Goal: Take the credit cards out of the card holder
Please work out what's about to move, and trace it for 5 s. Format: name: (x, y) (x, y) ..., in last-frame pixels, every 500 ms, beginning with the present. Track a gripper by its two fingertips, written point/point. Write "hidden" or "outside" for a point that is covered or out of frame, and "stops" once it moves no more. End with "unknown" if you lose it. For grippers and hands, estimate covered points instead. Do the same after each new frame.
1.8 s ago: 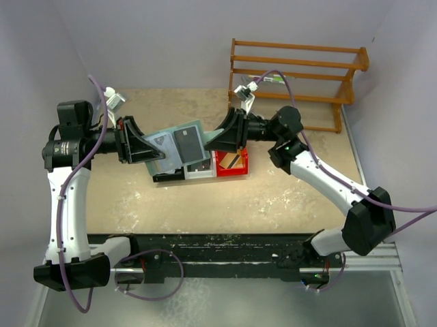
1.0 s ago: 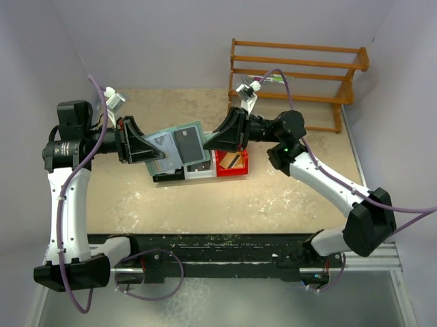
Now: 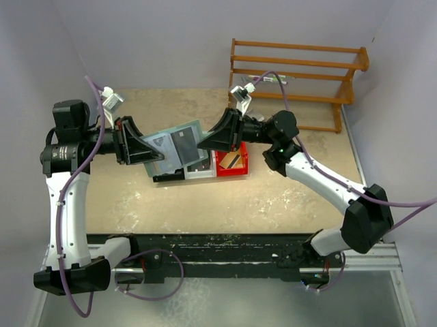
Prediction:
black credit card: (186, 145) (186, 149) (179, 146) (185, 144) (178, 156) (170, 160) (166, 161) (167, 158) (168, 158) (166, 153) (166, 153)
robot's left gripper: (165, 152)/(164, 154) (164, 154)/(164, 155) (164, 150)/(164, 152) (164, 150)/(164, 152) (167, 154)/(166, 164) (168, 159)/(168, 167) (169, 164)/(168, 170) (169, 164)/(168, 166) (168, 166)/(168, 168) (166, 161)/(167, 162) (167, 161)/(168, 162)
robot's right gripper: (197, 146)/(196, 144) (196, 158)/(190, 154) (182, 154)/(180, 150) (178, 141)/(178, 141) (187, 142)/(187, 142) (181, 150)/(181, 150) (183, 149)/(183, 149) (181, 150)/(181, 150) (192, 141)/(197, 138) (199, 135)/(204, 126) (180, 158)/(182, 152)

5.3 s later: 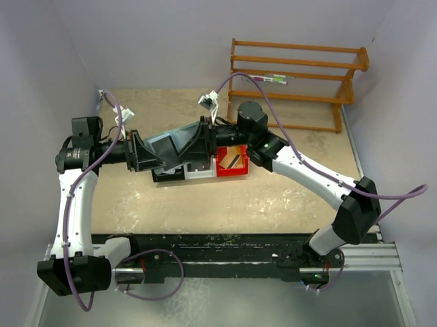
green card holder: (175, 147) (174, 149) (175, 155) (176, 160) (177, 161) (178, 161) (177, 158) (168, 147) (173, 149) (176, 151) (177, 151)
black credit card: (166, 153) (165, 155) (166, 160) (168, 164) (170, 165) (175, 163) (196, 154) (211, 151) hidden hidden hidden
robot's left gripper: (168, 162)/(168, 163) (167, 163)/(167, 165) (168, 167)/(167, 170) (167, 168)/(167, 171) (167, 169)/(167, 171) (167, 167)/(167, 169) (167, 163)/(166, 165) (155, 152)/(158, 154) (161, 154)/(162, 156) stops
robot's right gripper: (177, 159)/(178, 155) (174, 156)/(174, 155) (171, 164)/(170, 163) (172, 170)/(172, 170) (177, 172)/(177, 170) (180, 169)/(180, 169) (204, 157)/(204, 157) (215, 155)/(215, 155) (201, 155)/(201, 155) (198, 154)/(202, 153) (207, 134)/(219, 131)

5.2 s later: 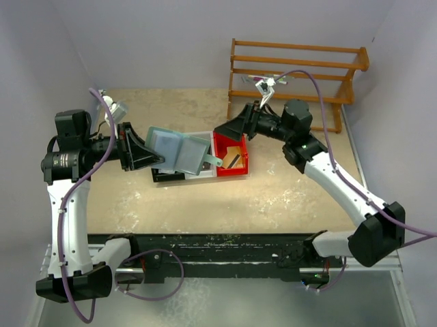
green card holder: (178, 151) (177, 151) (175, 152) (178, 156) (181, 160) (182, 162) (181, 162) (180, 159) stops
robot's right gripper: (215, 129)/(223, 125) (192, 150)/(192, 143) (178, 153)/(179, 153) (181, 157)/(181, 157) (187, 158)/(187, 158) (187, 160)/(187, 160) (185, 159)/(189, 149) (172, 158)/(182, 148) (178, 157)/(190, 146) (207, 148)/(222, 135) (180, 153)/(192, 137)

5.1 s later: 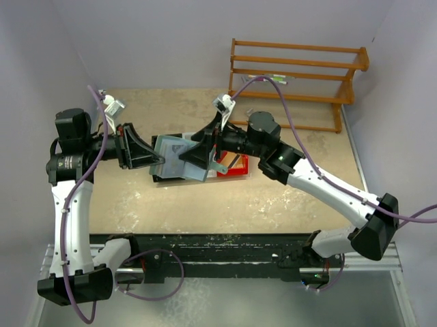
green card holder: (181, 158) (180, 157) (180, 163) (181, 164) (180, 164) (179, 165) (178, 167) (179, 168) (180, 170) stops
robot's right gripper: (179, 155)/(190, 139) (179, 155)/(186, 144) (187, 164)/(187, 162) (188, 166)/(188, 166) (187, 167)/(187, 167) (180, 166)/(183, 154) (181, 174)/(182, 158) (176, 166)/(176, 164) (180, 172)/(180, 171) stops

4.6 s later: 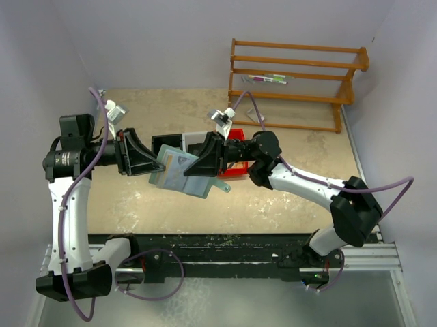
robot's left gripper: (165, 163)/(165, 166) (165, 162)/(165, 165) (165, 162)/(165, 163) (165, 161)/(165, 161) (165, 160)/(165, 160) (165, 160)/(165, 161) (164, 158)/(164, 160) (163, 157)/(165, 160) (151, 146)/(156, 148) (159, 152)/(166, 167) (164, 155)/(167, 167)
robot's right gripper: (183, 174)/(183, 173) (182, 172)/(181, 171) (181, 171)/(180, 170) (190, 172)/(187, 166) (192, 163)/(192, 163) (191, 165)/(191, 165) (188, 168)/(188, 168) (187, 167)/(187, 167) (188, 169)/(188, 169) (189, 169)/(189, 169) (193, 174)/(193, 174)

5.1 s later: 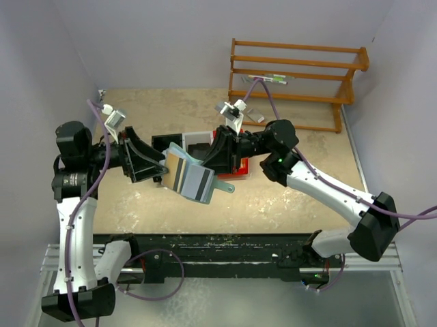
green card holder: (189, 173) (189, 174) (189, 175) (188, 175) (188, 175) (189, 173) (184, 171) (184, 169) (184, 164) (179, 162) (179, 162)
robot's left gripper: (166, 158)/(167, 168) (175, 167)/(171, 177) (177, 168)/(173, 178) (178, 168)/(174, 175) (177, 168)/(172, 175) (175, 169)/(171, 174) (175, 170)/(173, 173) (176, 170)/(175, 171) (176, 165)/(176, 165) stops
robot's right gripper: (194, 174)/(194, 174) (192, 174)/(192, 174) (193, 175)/(193, 175) (193, 174)/(193, 174) (194, 174)/(194, 174) (199, 169)/(199, 169) (197, 169)/(197, 169) (195, 165)/(194, 164) (231, 116)/(241, 117) (203, 145)/(207, 140) (184, 162)/(185, 159)

